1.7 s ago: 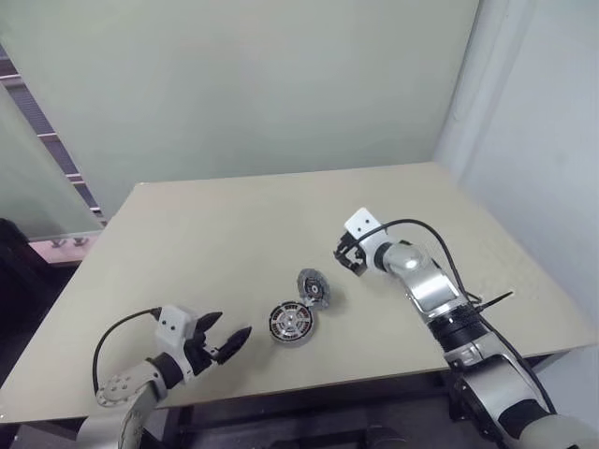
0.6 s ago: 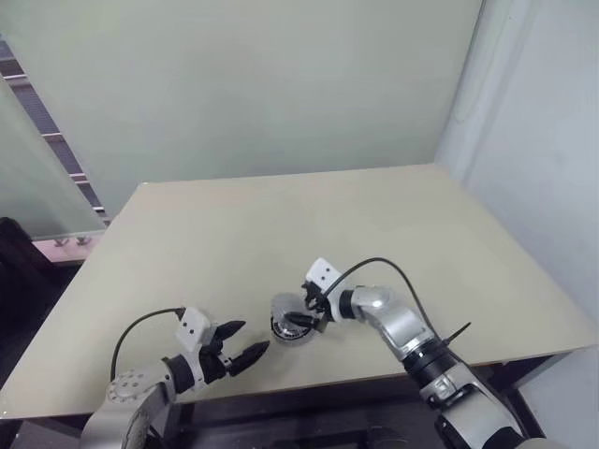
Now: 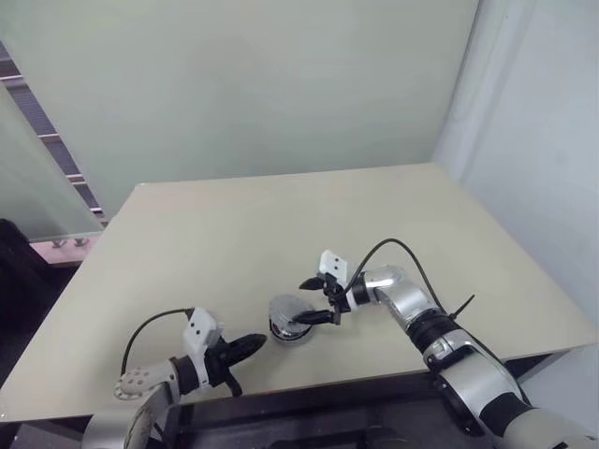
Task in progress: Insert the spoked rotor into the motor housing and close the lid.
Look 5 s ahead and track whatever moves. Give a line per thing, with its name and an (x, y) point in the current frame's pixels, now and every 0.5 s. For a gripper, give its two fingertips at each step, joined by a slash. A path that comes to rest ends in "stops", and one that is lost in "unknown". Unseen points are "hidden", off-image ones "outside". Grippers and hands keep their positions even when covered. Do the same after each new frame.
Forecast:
left gripper: (261, 335)/(267, 337) (258, 339)/(263, 341) (254, 343)/(259, 345) (253, 342)/(258, 344) (254, 339)/(259, 341) (254, 342)/(259, 343) (254, 342)/(260, 344) (255, 342)/(260, 344) (250, 328)/(255, 329) (222, 309)/(227, 310) (223, 314)/(228, 315)
right gripper: (299, 287)/(292, 319) (294, 295)/(289, 315) (290, 302)/(287, 312) (290, 302)/(287, 317) (292, 296)/(288, 330) (289, 291)/(285, 323) (291, 293)/(285, 323) (291, 295)/(282, 325) (288, 299)/(279, 329) (290, 278)/(275, 306) (295, 278)/(282, 307)

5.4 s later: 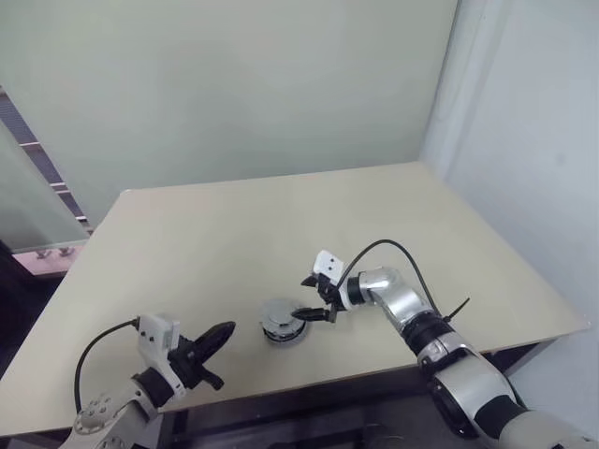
left gripper: (231, 323)/(236, 324) (231, 329)/(236, 331) (232, 331)/(237, 332) (232, 330)/(237, 331) (232, 329)/(237, 330) (233, 332)/(238, 333) (235, 338)/(239, 339) (248, 336)/(252, 337) (262, 331)/(267, 333) (275, 327)/(279, 329) (277, 325)/(281, 328)
right gripper: (300, 283)/(290, 313) (285, 298)/(277, 330) (285, 297)/(276, 327) (283, 300)/(275, 331) (283, 303)/(276, 332) (283, 303)/(278, 332) (283, 304)/(279, 333) (285, 304)/(281, 333) (288, 303)/(282, 332) (292, 298)/(284, 325) (303, 275)/(287, 297)

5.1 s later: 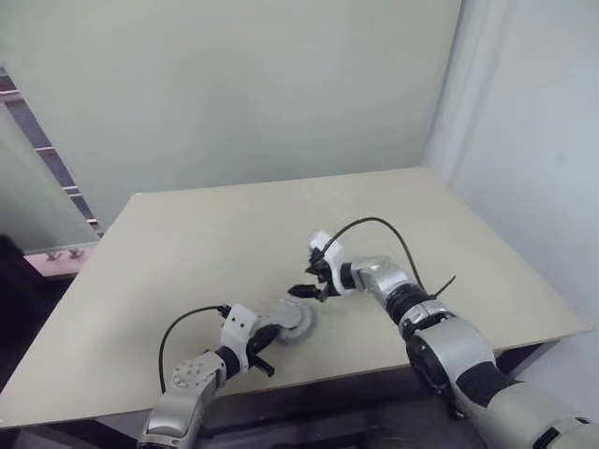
grey round lid: (290, 318) (291, 319) (292, 319) (289, 320) (284, 319) (280, 320) (277, 311) (274, 294) (268, 287) (262, 285) (263, 289)
round motor housing with spoked rotor: (293, 324) (293, 324) (293, 324) (291, 324) (286, 324) (282, 325) (279, 317) (275, 300) (269, 292) (264, 291) (264, 294)
left gripper: (277, 325)/(282, 327) (278, 324)/(283, 326) (276, 323)/(281, 325) (270, 320)/(275, 323) (263, 317)/(268, 319) (242, 318)/(257, 320) (224, 320)/(241, 326) (243, 310)/(242, 321) (251, 293)/(249, 306) (256, 276)/(256, 297) (257, 277)/(257, 298)
right gripper: (305, 270)/(287, 291) (303, 296)/(308, 302) (294, 303)/(313, 314) (293, 306)/(310, 318) (296, 307)/(306, 317) (294, 309)/(303, 318) (291, 308)/(298, 318) (284, 300)/(289, 311) (280, 293)/(285, 303) (277, 289)/(282, 300) (280, 282)/(287, 296)

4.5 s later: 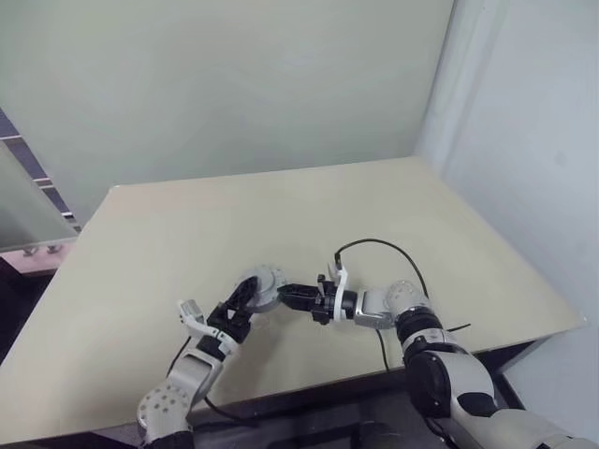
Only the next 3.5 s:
grey round lid: (262, 285) (263, 288) (264, 291) (248, 288) (208, 281) (196, 291) (187, 299) (179, 308)
round motor housing with spoked rotor: (264, 291) (264, 294) (265, 296) (249, 293) (210, 286) (198, 295) (189, 303) (181, 311)
left gripper: (256, 276)/(256, 297) (257, 277)/(257, 298) (258, 277)/(258, 298) (245, 274)/(245, 294) (212, 267)/(213, 287) (203, 277)/(205, 295) (193, 282)/(194, 303) (176, 289)/(179, 314)
right gripper: (277, 289)/(282, 300) (280, 283)/(287, 296) (282, 276)/(292, 292) (287, 275)/(291, 295) (294, 288)/(277, 317) (294, 289)/(279, 323) stops

